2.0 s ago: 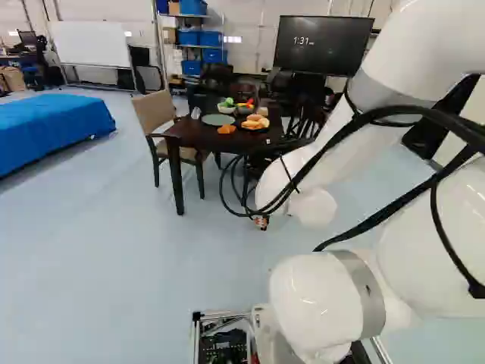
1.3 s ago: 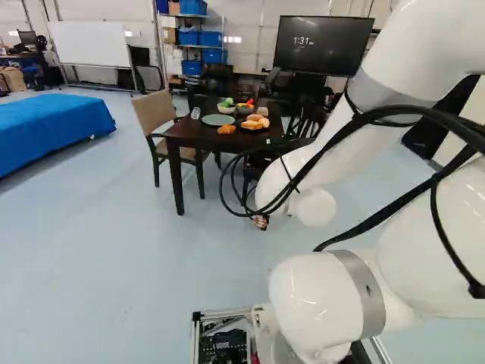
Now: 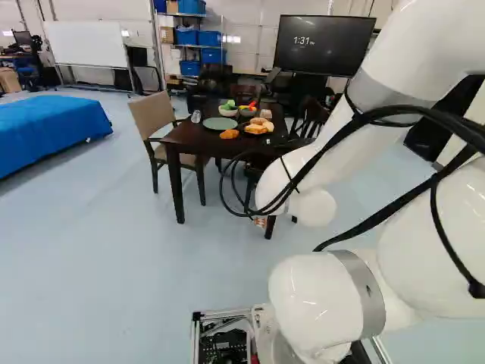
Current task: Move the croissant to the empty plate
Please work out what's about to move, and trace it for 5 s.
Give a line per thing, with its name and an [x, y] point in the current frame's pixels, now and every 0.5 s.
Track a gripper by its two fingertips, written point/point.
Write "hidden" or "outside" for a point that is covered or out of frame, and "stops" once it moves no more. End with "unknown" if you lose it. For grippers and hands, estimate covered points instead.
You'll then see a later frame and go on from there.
croissant: [229, 134] [233, 137] [237, 141] [241, 146] [242, 149] [246, 154] [249, 157] stops
robot's right gripper: [250, 167]/[283, 167] [250, 167]/[283, 167] [250, 167]/[283, 167] [250, 167]/[283, 167] [250, 167]/[283, 167] [250, 167]/[283, 167] [250, 167]/[283, 167] [250, 167]/[283, 167] [250, 167]/[283, 167] [249, 156]/[281, 156] [249, 144]/[280, 144]

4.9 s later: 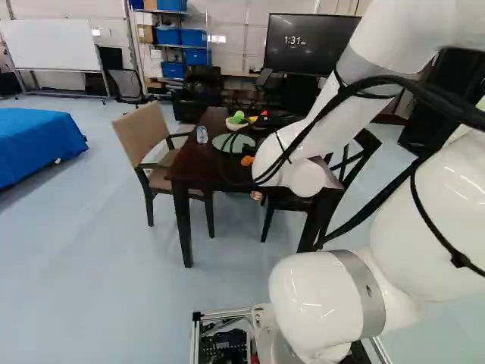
robot's right gripper: [249, 146]/[280, 146] [248, 140]/[278, 140] [246, 138]/[276, 139] [247, 137]/[275, 139] [246, 136]/[274, 140] [245, 135]/[272, 142] [245, 135]/[272, 146] [244, 134]/[270, 147] [241, 139]/[266, 155] [245, 140]/[270, 157] [246, 141]/[271, 157]

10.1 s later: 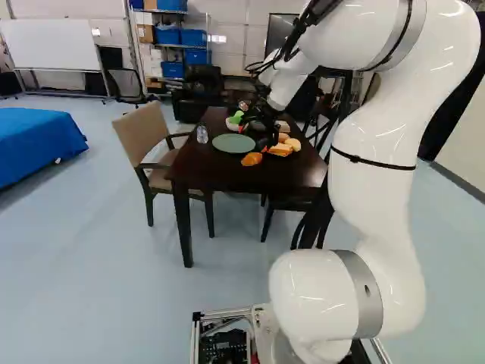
robot's right gripper: [242, 134]/[262, 153] [245, 136]/[266, 154] [248, 138]/[271, 153] [249, 139]/[273, 153] [249, 140]/[273, 153] [247, 146]/[271, 159] [247, 148]/[270, 161] [247, 149]/[270, 161] [249, 152]/[267, 161] [251, 154]/[263, 161] [253, 155]/[261, 160]

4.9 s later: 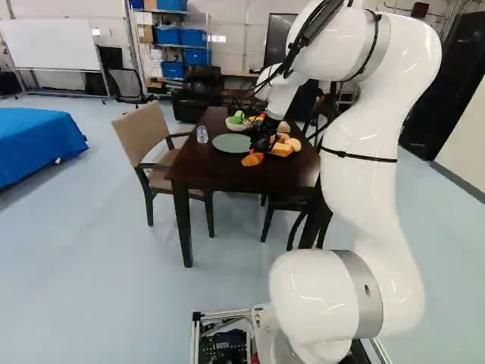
croissant: [252, 159] [253, 155] [253, 149] [247, 141] [243, 135] [241, 136] [239, 138] [239, 143] stops
robot's right gripper: [253, 155]/[261, 160] [253, 151]/[262, 156] [253, 144]/[262, 150] [247, 135]/[256, 140] [242, 131]/[251, 136] [240, 132]/[249, 136] [239, 135]/[247, 139] [235, 132]/[251, 140] [233, 127]/[255, 139] [238, 124]/[261, 136] [240, 122]/[264, 135]

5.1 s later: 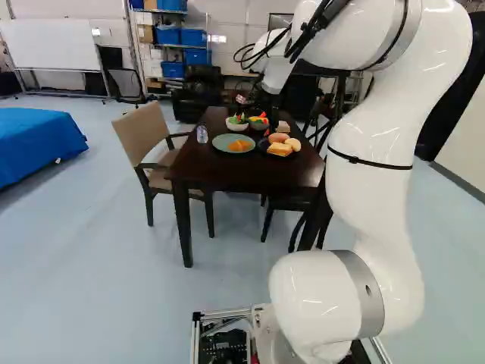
croissant: [239, 146] [239, 146] [239, 146] [239, 146] [239, 146] [239, 146] [239, 145] [239, 144] [239, 143] [241, 139] [242, 135]
robot's right gripper: [240, 123]/[265, 136] [245, 127]/[270, 141] [252, 130]/[278, 146] [256, 135]/[284, 152] [259, 140]/[288, 158] [261, 146]/[292, 166] stops

